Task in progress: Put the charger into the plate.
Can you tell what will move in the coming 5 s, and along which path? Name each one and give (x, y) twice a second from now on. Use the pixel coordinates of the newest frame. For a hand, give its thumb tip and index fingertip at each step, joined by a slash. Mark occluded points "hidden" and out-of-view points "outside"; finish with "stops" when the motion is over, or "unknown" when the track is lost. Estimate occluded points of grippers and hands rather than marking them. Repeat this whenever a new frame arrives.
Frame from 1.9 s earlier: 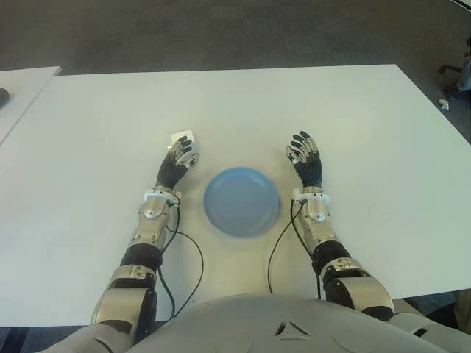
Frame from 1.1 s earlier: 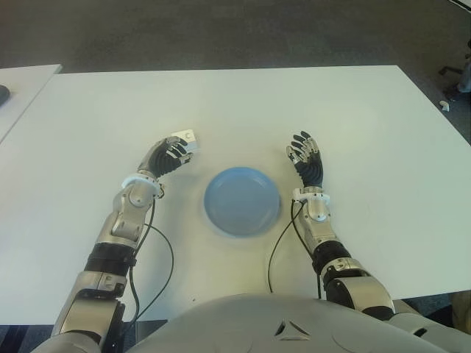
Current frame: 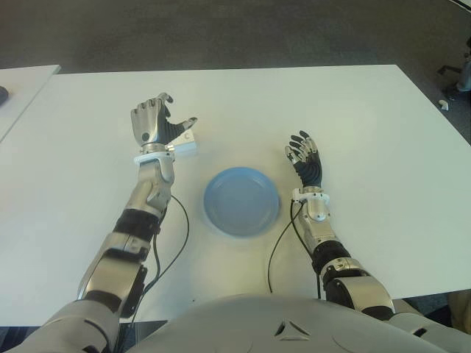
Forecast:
left robot hand: (197, 118)/(172, 101) (204, 131)/(183, 106) (211, 143)/(194, 111) (214, 153)/(200, 122) (216, 158)/(205, 129) (215, 158)/(203, 129) (213, 157)/(200, 131) (212, 158)/(197, 134) (213, 160)/(193, 139) stops
right robot hand: (286, 148)/(300, 132) (285, 148)/(299, 132) (284, 148)/(297, 132) (284, 148)/(296, 133) (284, 149)/(295, 134) (285, 149)/(294, 135) stops

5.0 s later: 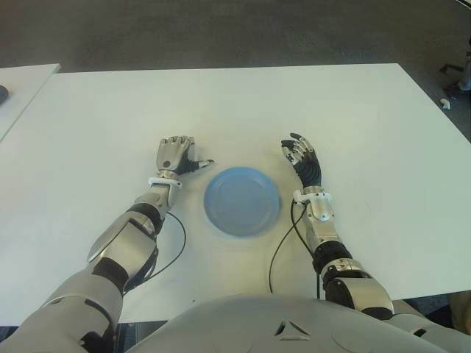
white charger: (184, 150) (185, 150) (181, 147) (191, 138) (198, 134) (207, 135) (218, 152) (225, 164) (231, 171) (232, 185) (235, 200)
left robot hand: (213, 161)/(194, 140) (213, 161)/(194, 141) (211, 157)/(191, 139) (220, 147)/(201, 127) (224, 144)/(208, 122) (233, 150)/(219, 124) (241, 171)/(232, 141) (247, 185)/(241, 153) (250, 195)/(246, 162) (249, 203)/(254, 158) (247, 199)/(253, 148)

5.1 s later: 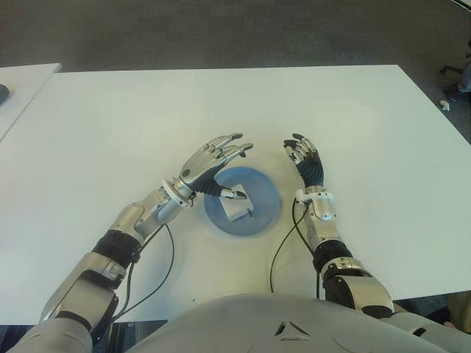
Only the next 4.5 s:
left robot hand: (247, 198)/(252, 146) (245, 194)/(249, 142) (234, 170)/(226, 119) (210, 144)/(199, 108) (181, 145)/(175, 124) (180, 148)/(175, 130) (182, 148)/(174, 133) stops
right robot hand: (286, 148)/(293, 135) (285, 148)/(292, 135) (285, 148)/(290, 135) (285, 147)/(291, 134) (286, 148)/(291, 135) (286, 147)/(293, 133) (287, 147)/(300, 130) stops

